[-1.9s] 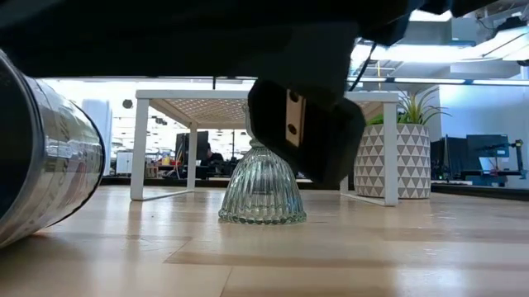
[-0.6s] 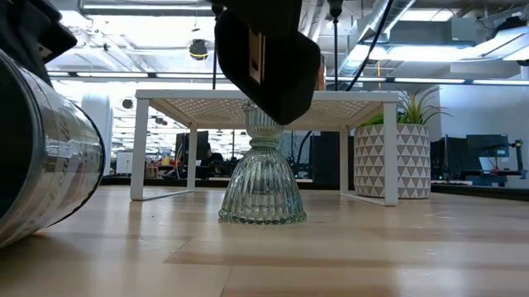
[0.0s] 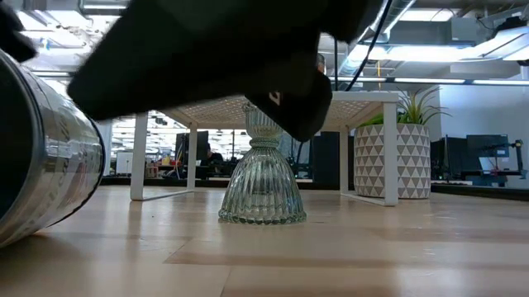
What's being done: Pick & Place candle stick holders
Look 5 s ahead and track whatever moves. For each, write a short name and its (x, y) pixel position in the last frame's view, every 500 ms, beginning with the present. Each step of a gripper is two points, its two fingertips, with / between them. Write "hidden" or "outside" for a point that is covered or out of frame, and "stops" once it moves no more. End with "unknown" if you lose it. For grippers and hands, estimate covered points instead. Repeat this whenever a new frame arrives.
ribbed silver candle tin with green label: (37, 147) (51, 148) (69, 150) (80, 153) (82, 145) (73, 136) (60, 140) (46, 102) (37, 78) stops
robot's right gripper: (84, 94)/(84, 94) (118, 136)/(118, 136) (130, 145)/(130, 145) (190, 201)/(190, 201) (132, 148)/(132, 148) (97, 111)/(97, 111) (32, 12)/(33, 12) (59, 50)/(59, 50) (96, 90)/(96, 90) (180, 21)/(180, 21) outside

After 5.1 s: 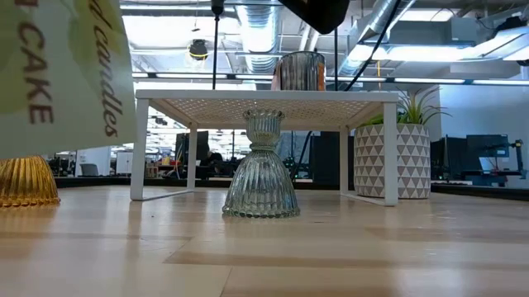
ribbed silver candle tin with green label: (37, 78) (50, 81) (228, 121) (355, 150) (385, 158) stops
clear ribbed glass candlestick holder: (261, 167) (261, 167) (261, 167) (266, 167) (273, 167) stops
robot's left gripper: outside outside outside (321, 70)/(321, 70) (341, 67)/(341, 67) outside outside (2, 17)/(0, 16) outside outside outside
robot's right gripper: outside outside outside outside outside outside (394, 58)/(394, 58) (412, 62)/(411, 62) (409, 67)/(395, 77) (408, 95)/(393, 101) (389, 111)/(387, 111)

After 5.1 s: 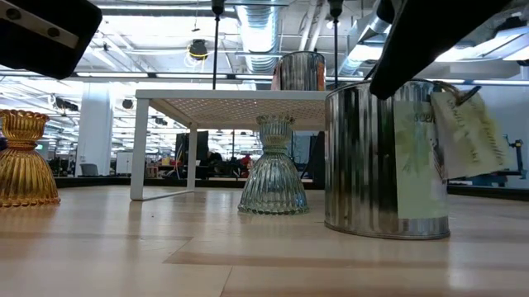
ribbed silver candle tin with green label: (387, 159) (395, 160) (377, 95) (295, 18) (236, 25) (234, 45) (231, 66) (237, 67) (242, 71) stops
robot's right gripper: (390, 112)/(389, 112) (387, 98)/(387, 98) (365, 37)/(365, 37) outside outside (222, 15)/(222, 15) (225, 36)/(225, 36) (230, 42)/(230, 42) (235, 48)/(235, 48) (234, 47)/(235, 48) (232, 20)/(234, 25)

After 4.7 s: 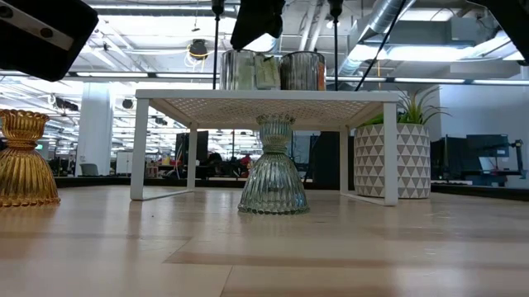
clear ribbed glass candlestick holder: (274, 167) (274, 167) (274, 167) (274, 167) (274, 167) (274, 167) (274, 167) (274, 167) (272, 167) (262, 167) (259, 167)
robot's right gripper: (234, 46)/(235, 49) outside outside outside outside outside (332, 16)/(332, 16) (331, 132)/(331, 132) (284, 161)/(284, 162) (282, 162)/(285, 173) (265, 143)/(272, 160)

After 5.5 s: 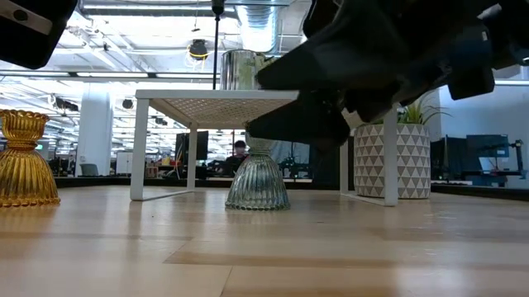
clear ribbed glass candlestick holder: (258, 167) (258, 167) (258, 167) (258, 167) (252, 167) (250, 167) (250, 167) (248, 165) (246, 162) (251, 149) (281, 88)
robot's right gripper: (259, 84)/(249, 129) (261, 63)/(254, 132) (279, 56)/(285, 130) (262, 100)/(290, 128) (239, 145)/(269, 166) (242, 142)/(273, 159) (236, 138)/(267, 155) (226, 135)/(256, 157) (237, 144)/(249, 152) (242, 138)/(252, 148) (251, 97)/(262, 112)

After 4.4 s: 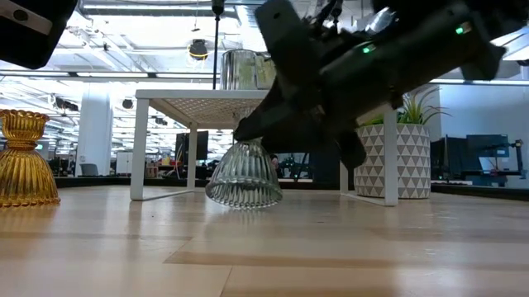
clear ribbed glass candlestick holder: (245, 161) (275, 100) (305, 39) (340, 19) (355, 54) (352, 60) (350, 65) (343, 68) (338, 69) stops
robot's right gripper: (240, 140)/(250, 149) (252, 113)/(262, 128) (271, 12)/(282, 25) outside/(336, 3) (341, 42)/(349, 45) (339, 51)/(347, 52) (336, 58)/(344, 59) (331, 61)/(339, 63) (329, 63)/(337, 66) (325, 68)/(341, 73) (315, 47)/(332, 52)

